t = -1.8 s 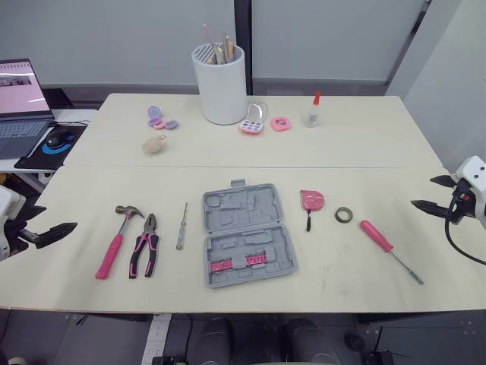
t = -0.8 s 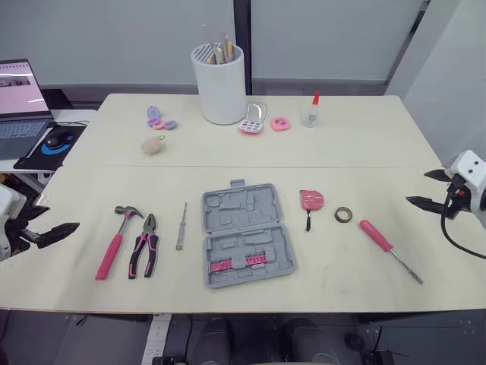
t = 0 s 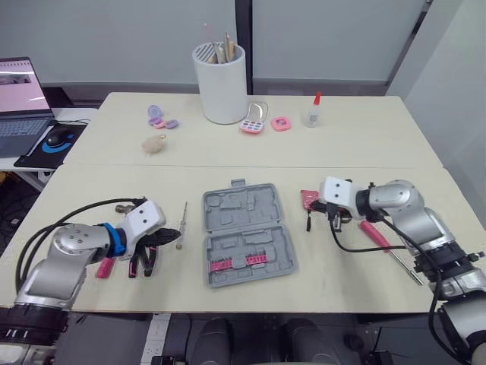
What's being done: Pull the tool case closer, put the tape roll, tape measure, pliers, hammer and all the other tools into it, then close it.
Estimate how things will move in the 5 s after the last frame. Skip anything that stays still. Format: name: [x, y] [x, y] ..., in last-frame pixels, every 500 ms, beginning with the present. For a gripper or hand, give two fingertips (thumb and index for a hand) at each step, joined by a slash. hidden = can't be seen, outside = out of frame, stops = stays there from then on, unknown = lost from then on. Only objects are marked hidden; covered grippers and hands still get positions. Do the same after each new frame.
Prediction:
gray tool case: [248, 235] [248, 235] [250, 235] [251, 240] [251, 249] [254, 263] [255, 274] stops
left gripper: [178, 231]/[181, 233] [194, 234]/[198, 237] [207, 231]/[210, 234] [213, 233]/[216, 235] [214, 240]/[217, 243] [215, 253]/[218, 255] [215, 264]/[218, 266] stops
right gripper: [313, 203]/[309, 205] [295, 217]/[292, 219] [289, 220]/[286, 222] [288, 228]/[285, 230] [289, 240]/[286, 243] [293, 254]/[290, 256] [295, 265]/[293, 267] [295, 270]/[293, 272] [295, 269]/[293, 271] [295, 268]/[293, 270] [300, 268]/[297, 271]

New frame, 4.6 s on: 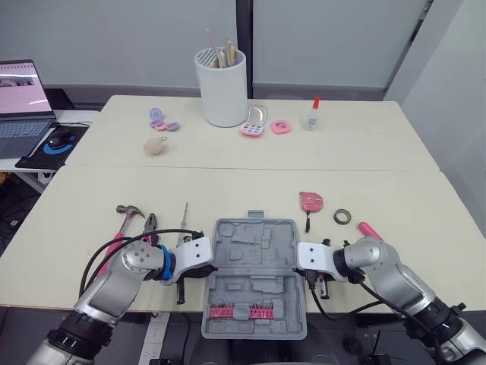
black tape roll: [344, 216] [344, 216] [344, 216] [344, 216] [344, 216] [344, 216] [344, 216] [344, 216] [344, 216] [311, 217] [279, 218]
left gripper: [215, 267]/[218, 269] [213, 265]/[216, 268] [124, 239]/[138, 250] [49, 218]/[74, 235] [49, 216]/[74, 232] [54, 216]/[79, 233] [146, 179]/[164, 205] [241, 193]/[250, 232] [257, 196]/[266, 237] [230, 202]/[242, 239] [204, 208]/[218, 242]
right gripper: [295, 268]/[292, 270] [301, 268]/[298, 271] [369, 230]/[361, 245] [426, 200]/[413, 225] [427, 201]/[414, 226] [427, 201]/[413, 226] [387, 201]/[377, 230] [347, 208]/[339, 230] [341, 216]/[336, 227] [309, 218]/[304, 227] [277, 219]/[273, 226]

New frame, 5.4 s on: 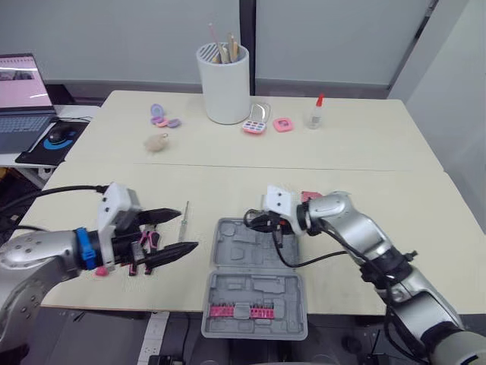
black tape roll: [253, 218] [229, 227] stops
left gripper: [182, 213]/[199, 243] [157, 221]/[176, 249] [155, 222]/[174, 251] [154, 221]/[173, 251] [155, 219]/[173, 249] [156, 220]/[174, 250] [153, 221]/[172, 250] [151, 221]/[169, 250] [148, 221]/[166, 249] [99, 212]/[120, 235] [52, 216]/[76, 233]
right gripper: [251, 221]/[248, 226] [227, 229]/[223, 234] [223, 233]/[219, 239] [223, 231]/[219, 237] [223, 229]/[220, 235] [224, 230]/[220, 239] [227, 223]/[223, 233] [230, 214]/[227, 225] [233, 205]/[230, 218] [324, 192]/[319, 222] [395, 187]/[384, 214]

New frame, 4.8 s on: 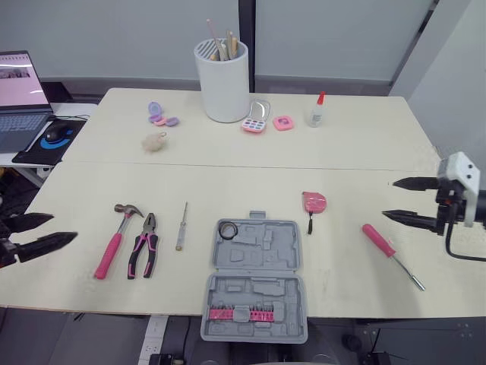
pink tape measure: [312, 201] [312, 201] [312, 201] [312, 201] [312, 201] [312, 201] [312, 201] [312, 201] [318, 221] [323, 239] [327, 257]
left gripper: [55, 216]/[78, 233] [48, 217]/[72, 233] [41, 217]/[66, 233] [132, 185]/[152, 212] [228, 176]/[242, 213] [245, 188]/[258, 226] [246, 188]/[259, 225] [246, 187]/[260, 224] [253, 201]/[264, 241] [256, 213]/[264, 255] [258, 225]/[265, 270]
right gripper: [392, 184]/[381, 212] [400, 191]/[388, 217] [409, 199]/[394, 223] [368, 205]/[352, 224] [331, 214]/[315, 225] [314, 215]/[303, 221] [312, 214]/[305, 217] [311, 212]/[308, 214] [332, 236]/[329, 237] [335, 242]/[331, 252] [337, 249]/[332, 268]

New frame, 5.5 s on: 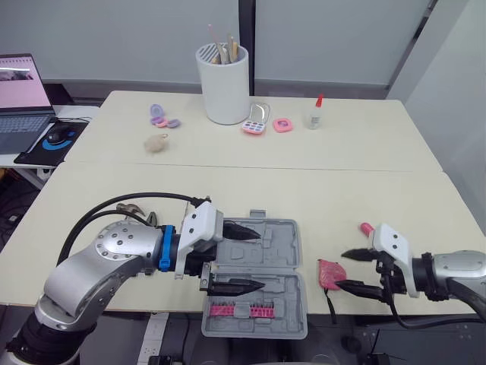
pink tape measure: [332, 275] [332, 275] [332, 275] [334, 273] [324, 258] [299, 236] [285, 235] [283, 234] stops
left gripper: [261, 236]/[266, 284] [272, 250]/[270, 305] [273, 250]/[271, 305] [267, 243]/[267, 295] [253, 228]/[258, 276] [236, 216]/[246, 257] [232, 219]/[242, 261] [230, 220]/[240, 262] [229, 219]/[239, 261] [230, 217]/[239, 258] [231, 214]/[238, 255]
right gripper: [340, 255]/[334, 283] [337, 259]/[337, 294] [333, 259]/[332, 294] [332, 259]/[331, 289] [322, 244]/[320, 272] [298, 223]/[296, 250] [286, 223]/[283, 249] [285, 221]/[281, 247] [285, 219]/[280, 245] [283, 220]/[280, 240] [281, 221]/[279, 236]

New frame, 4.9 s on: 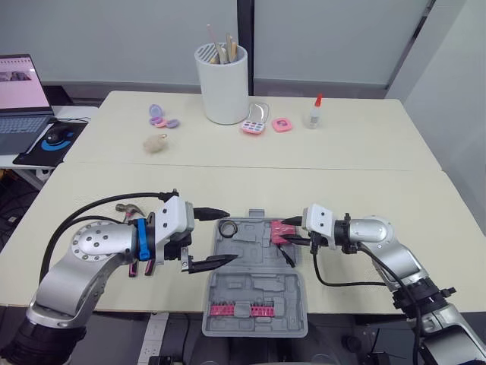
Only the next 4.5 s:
left gripper: [231, 214]/[238, 255] [228, 217]/[236, 258] [227, 220]/[235, 260] [172, 201]/[186, 235] [73, 196]/[96, 219] [56, 204]/[80, 224] [39, 211]/[65, 229] [40, 233]/[70, 248] [54, 265]/[89, 278] [104, 242]/[138, 248]
right gripper: [281, 221]/[279, 236] [282, 226]/[279, 238] [282, 226]/[279, 238] [323, 201]/[316, 226] [399, 185]/[386, 214] [403, 180]/[389, 208] [406, 175]/[392, 202] [362, 169]/[353, 200] [285, 163]/[287, 202] [270, 163]/[271, 203]
human hand: outside outside outside outside outside outside outside outside [0, 142]/[5, 137] [32, 129]/[47, 124]

